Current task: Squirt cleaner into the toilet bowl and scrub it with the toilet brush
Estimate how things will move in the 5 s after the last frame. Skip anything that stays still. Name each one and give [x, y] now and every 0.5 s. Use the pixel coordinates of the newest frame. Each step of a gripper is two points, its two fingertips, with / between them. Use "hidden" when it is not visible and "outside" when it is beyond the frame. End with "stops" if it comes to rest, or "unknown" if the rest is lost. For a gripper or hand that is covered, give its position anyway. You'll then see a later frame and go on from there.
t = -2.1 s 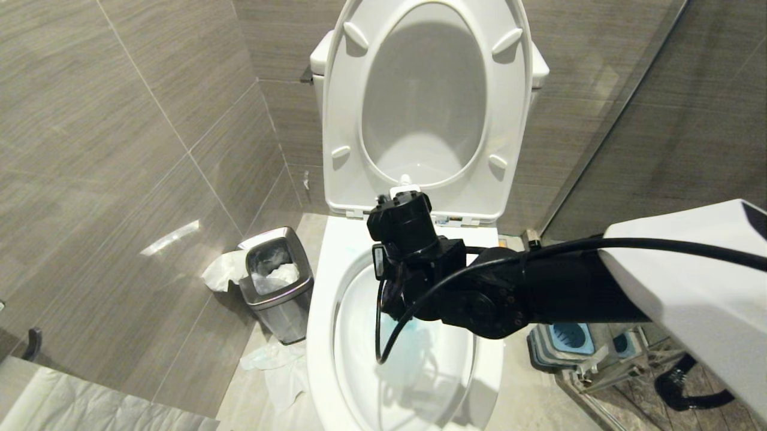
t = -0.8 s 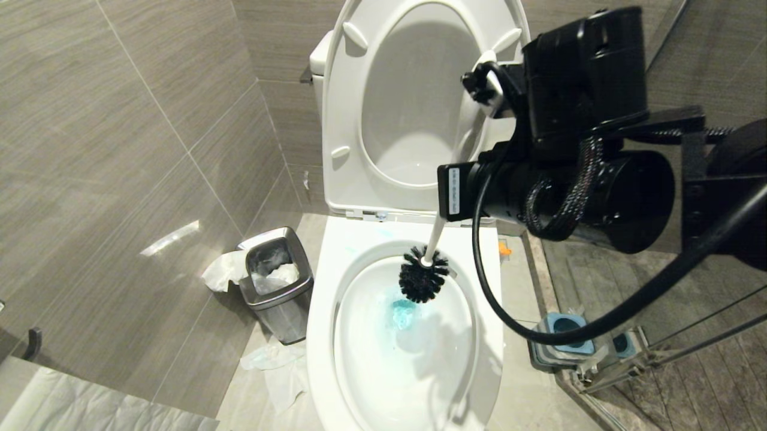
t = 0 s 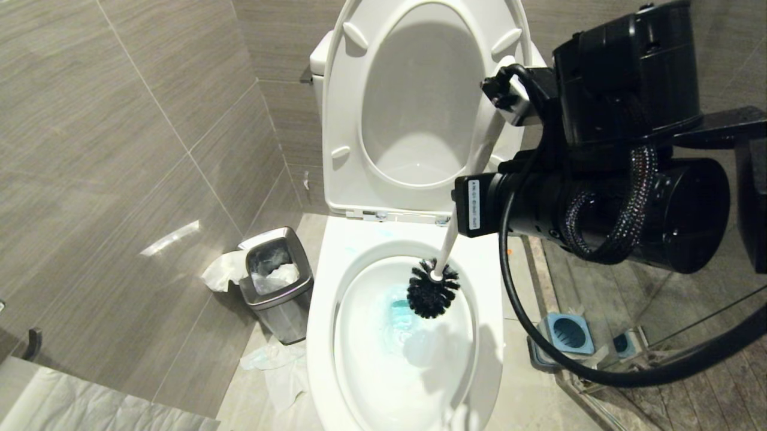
toilet brush with white handle and black bristles: [463, 189] [472, 195] [479, 202] [477, 208] [472, 213] [468, 216] [464, 217] [471, 201] [508, 169] [584, 149] [651, 178]
robot's right gripper: [452, 195]/[462, 193] [464, 213]/[474, 211] [469, 207]/[480, 205] [468, 213]/[478, 211] [463, 217]/[473, 215] [459, 220]/[469, 218] [454, 219]/[464, 217] [458, 210]/[468, 208] [494, 177]/[504, 176] [573, 155]/[584, 155] [649, 181]/[660, 182]

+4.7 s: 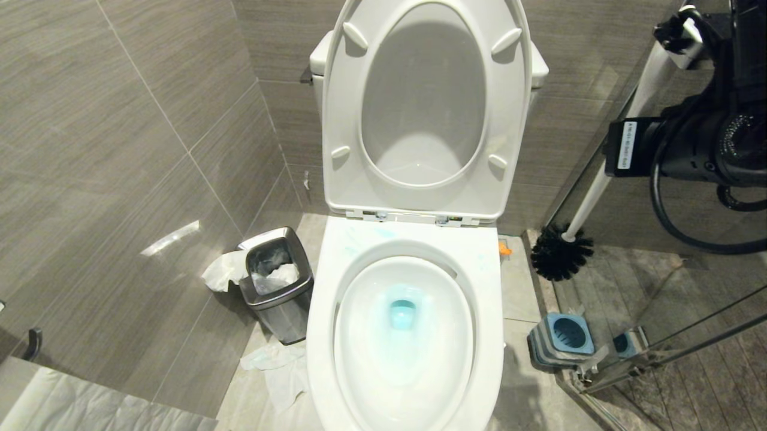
toilet brush with white handle and black bristles: [612, 145] [670, 194] [657, 223] [639, 250] [626, 272] [629, 280] [628, 288] [619, 295] [615, 299] [612, 301] [586, 293]
robot's right gripper: [602, 153]/[614, 152] [663, 195]/[674, 196] [671, 206]/[681, 208] [630, 231]/[638, 233] [625, 264]/[633, 265] [630, 271]/[637, 272] [628, 281]/[635, 282] [619, 288]/[625, 289] [615, 291]/[621, 292] [611, 296]/[617, 297] [603, 297]/[622, 301]

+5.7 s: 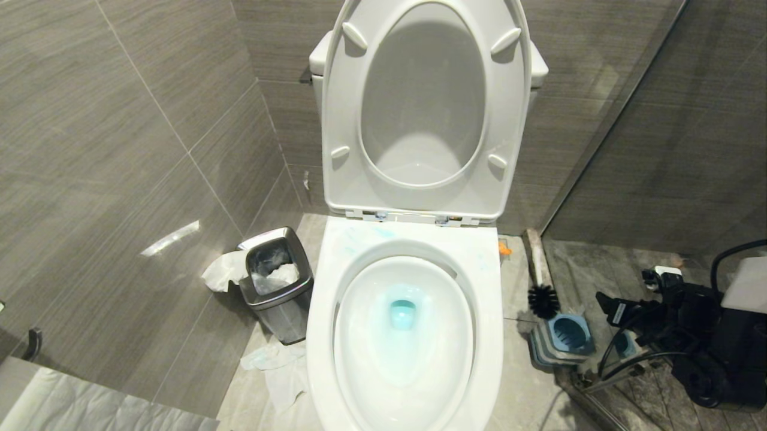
toilet brush with white handle and black bristles: [541, 277] [499, 292] stops
robot's right gripper: [594, 297]/[634, 305] [594, 293]/[639, 301] [592, 289]/[638, 297] [571, 280]/[616, 293] [562, 267]/[607, 280] [565, 259]/[615, 273] [563, 248]/[612, 265] [550, 236]/[589, 263] [553, 237]/[590, 264] [554, 226]/[593, 247] [550, 243]/[589, 264]

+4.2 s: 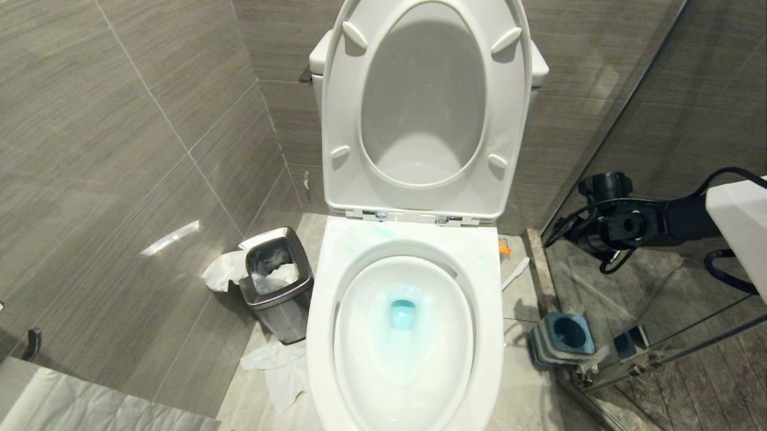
toilet brush with white handle and black bristles: [496, 293] [496, 293] [496, 293] [496, 291] [501, 273] [511, 254] hidden hidden hidden hidden hidden
robot's right gripper: [554, 233]/[593, 257] [553, 231]/[592, 253] [548, 245]/[587, 265] [542, 244]/[580, 264] [544, 230]/[578, 253] [547, 218]/[576, 245] [546, 215]/[573, 242] [547, 205]/[572, 233] [549, 195]/[573, 223] [551, 176]/[574, 204] [548, 165]/[570, 193]

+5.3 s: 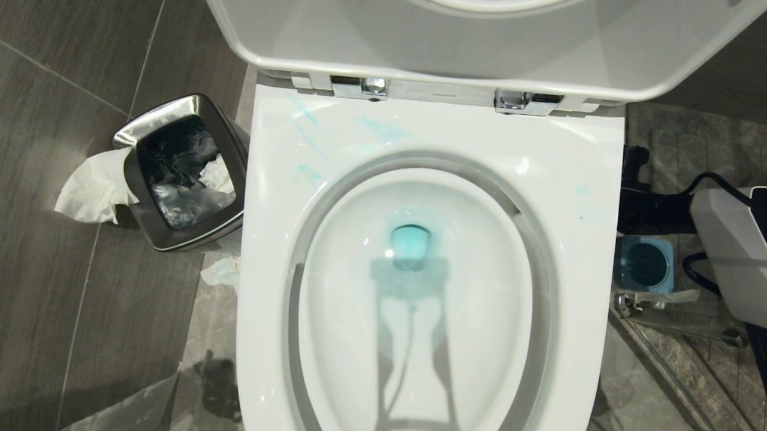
robot's right gripper: [544, 173]/[566, 201] [540, 188]/[563, 215] [544, 197]/[570, 225] [545, 196]/[573, 223] [545, 200]/[573, 225] [549, 204]/[581, 226] [554, 206]/[587, 226] [556, 205]/[589, 226] [560, 206]/[584, 221] [571, 210]/[575, 213] [575, 202]/[580, 205]

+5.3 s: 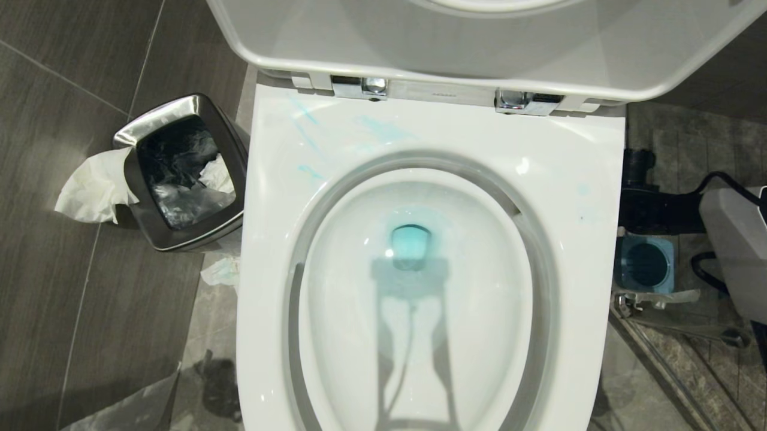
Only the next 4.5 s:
toilet brush with white handle and black bristles: hidden hidden [596, 166] [616, 152] [641, 146] [662, 142] [683, 141] [697, 146] [703, 171] [707, 206]
robot's right gripper: [579, 195]/[583, 198] [580, 185]/[584, 188] [576, 176]/[580, 178] [582, 171]/[586, 174] [597, 177]/[602, 179] [613, 173]/[619, 175] [635, 170]/[641, 173] [662, 162]/[668, 165] [686, 173]/[694, 176] [705, 199]/[713, 202]

